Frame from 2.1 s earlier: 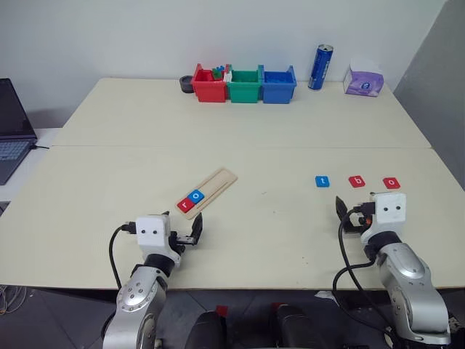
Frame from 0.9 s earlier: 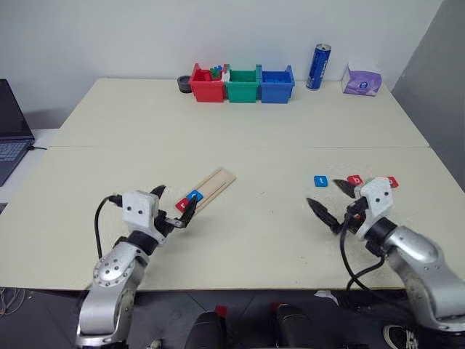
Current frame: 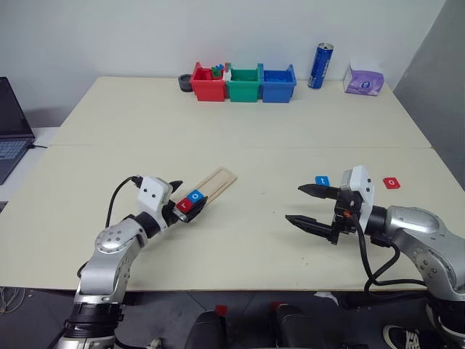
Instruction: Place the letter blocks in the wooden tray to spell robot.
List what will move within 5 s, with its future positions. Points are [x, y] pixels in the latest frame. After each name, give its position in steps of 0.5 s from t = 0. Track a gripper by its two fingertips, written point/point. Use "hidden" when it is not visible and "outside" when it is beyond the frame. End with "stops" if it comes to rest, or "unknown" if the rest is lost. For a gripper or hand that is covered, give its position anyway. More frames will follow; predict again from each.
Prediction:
wooden tray: [206, 193] [206, 193] [205, 192] [214, 196] [238, 212] [262, 228] stops
red letter r block: [185, 205] [185, 205] [185, 204] [194, 207] [213, 216] [232, 225] [231, 225] [231, 224] [232, 228] stops
blue letter o block: [195, 196] [195, 196] [196, 195] [205, 197] [228, 211] [250, 224] stops
left gripper: [183, 181]/[208, 196] [181, 192]/[205, 206] [181, 196]/[203, 209] [191, 199]/[207, 214] [214, 207]/[223, 227] [238, 214]/[238, 241] [237, 214]/[237, 242] [236, 212]/[235, 241] [234, 217]/[232, 249] [232, 201]/[231, 232] [238, 193]/[240, 203]
right gripper: [285, 216]/[298, 188] [285, 218]/[298, 190] [285, 219]/[298, 191] [287, 223]/[300, 194] [291, 232]/[302, 201] [295, 242]/[305, 209] [294, 242]/[305, 209] [294, 243]/[304, 209] [294, 239]/[304, 207] [296, 236]/[306, 203] [299, 225]/[312, 197]

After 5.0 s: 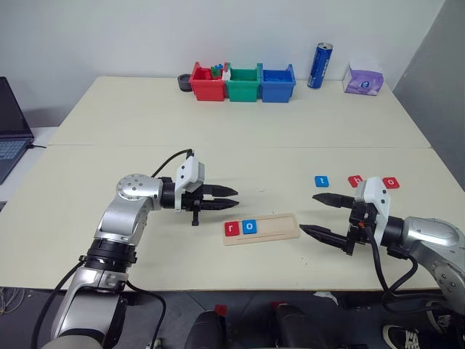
red letter b block: [356, 181] [356, 181] [356, 181] [356, 181] hidden [356, 181] [356, 181] [349, 189] [338, 203] [327, 217] [320, 220]
left gripper: [238, 193]/[240, 203] [240, 189]/[242, 201] [238, 179]/[244, 207] [241, 176]/[249, 206] [247, 177]/[255, 208] [260, 176]/[267, 208] [271, 173]/[278, 205] [270, 179]/[277, 212] [265, 189]/[270, 224] [260, 200]/[264, 236] [262, 199]/[264, 236]
right gripper: [299, 225]/[312, 197] [301, 222]/[315, 195] [304, 219]/[320, 193] [309, 194]/[335, 179] [324, 186]/[355, 178] [339, 184]/[371, 178] [340, 182]/[369, 178] [335, 190]/[358, 186] [329, 205]/[347, 200] [322, 220]/[335, 214] [314, 222]/[328, 216]

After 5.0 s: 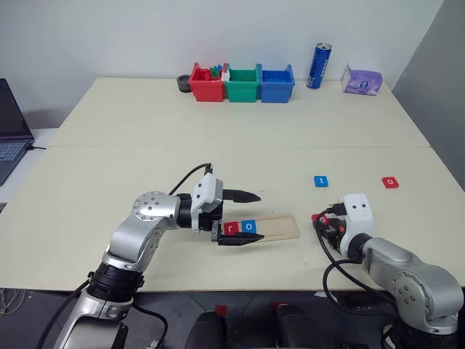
red letter b block: [320, 220] [320, 220] [321, 221] [320, 220] [320, 220] [316, 219] [297, 215] [279, 213] [269, 223] [267, 224] [264, 224]
left gripper: [262, 199]/[264, 236] [264, 197]/[267, 234] [267, 198]/[270, 235] [272, 197]/[274, 235] [271, 199]/[273, 236] [267, 201]/[269, 238] [252, 205]/[254, 241] [240, 208]/[242, 245] stops
right gripper: [314, 222]/[328, 216] [313, 222]/[331, 214] [313, 211]/[328, 187] [317, 230]/[322, 201] [313, 234]/[317, 207] [311, 230]/[313, 209] [294, 224]/[296, 206] [279, 221]/[279, 206] [268, 231]/[268, 215] [266, 232]/[266, 216] [265, 234]/[264, 215]

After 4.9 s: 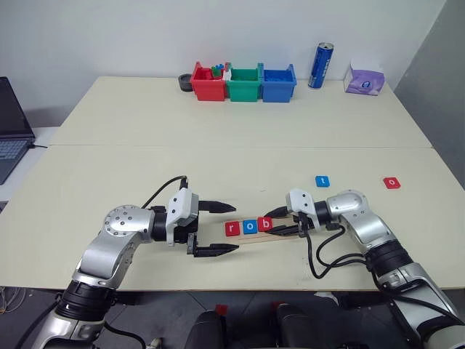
left gripper: [237, 209]/[240, 246] [237, 208]/[240, 245] [238, 207]/[240, 244] [238, 207]/[240, 243] [241, 202]/[245, 239] [245, 198]/[250, 235] [253, 193]/[257, 230] [310, 169]/[323, 203] [326, 167]/[341, 201] [332, 167]/[346, 201] [332, 169]/[345, 202]
right gripper: [264, 232]/[264, 216] [265, 240]/[263, 209] [272, 222]/[272, 207] [272, 223]/[272, 221] [280, 221]/[281, 212] [288, 218]/[290, 204] [299, 215]/[307, 191] [371, 178]/[402, 172] [378, 180]/[406, 175] [378, 182]/[402, 176] [383, 184]/[399, 178]

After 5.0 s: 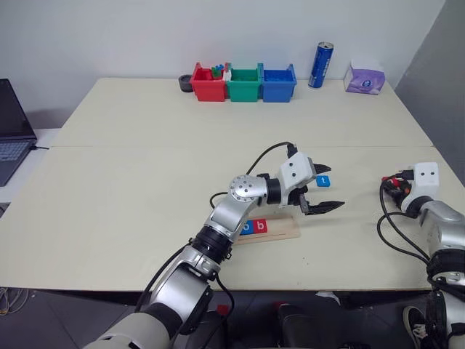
red letter o block: [391, 182] [332, 204] [327, 217] [325, 219] [324, 219] [324, 219] [324, 219] [302, 219] [279, 220] [276, 222] [275, 223]
left gripper: [332, 169]/[345, 202] [295, 183]/[303, 220] [286, 190]/[294, 228] [288, 191]/[295, 228] [290, 186]/[298, 223] [291, 185]/[298, 222] [288, 188]/[294, 225] [264, 197]/[268, 234] [240, 207]/[242, 243] [241, 206]/[243, 242] [243, 202]/[246, 239]
right gripper: [383, 184]/[399, 178] [325, 207]/[340, 200] [319, 220]/[334, 213] [307, 219]/[334, 207] [320, 212]/[336, 189] [315, 230]/[321, 206] [318, 226]/[320, 212] [295, 227]/[297, 212] [273, 228]/[274, 212] [270, 230]/[271, 213] [270, 237]/[270, 207]

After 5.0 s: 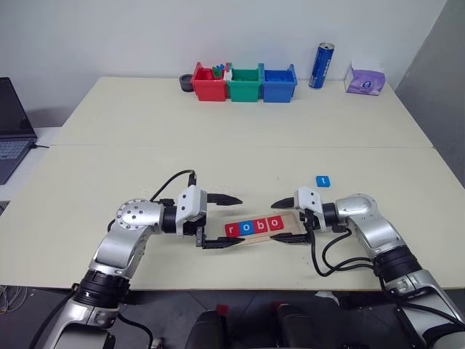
blue letter t block: [322, 181] [322, 181] [322, 181] [322, 181] [323, 182] [329, 189] [332, 206] [330, 213] [328, 220] stops
left gripper: [243, 202]/[246, 239] [253, 188]/[261, 223] [261, 179]/[273, 212] [259, 178]/[273, 210] [260, 176]/[273, 208] [261, 174]/[274, 206] [262, 181]/[273, 214] [264, 191]/[270, 226] [265, 201]/[268, 238] stops
right gripper: [270, 237]/[270, 207] [301, 199]/[302, 186] [322, 179]/[329, 173] [312, 181]/[330, 174] [313, 184]/[331, 179] [321, 192]/[337, 186] [326, 208]/[340, 198] [326, 214]/[340, 196] [327, 220]/[339, 195] [325, 229]/[331, 201] [324, 233]/[325, 211]

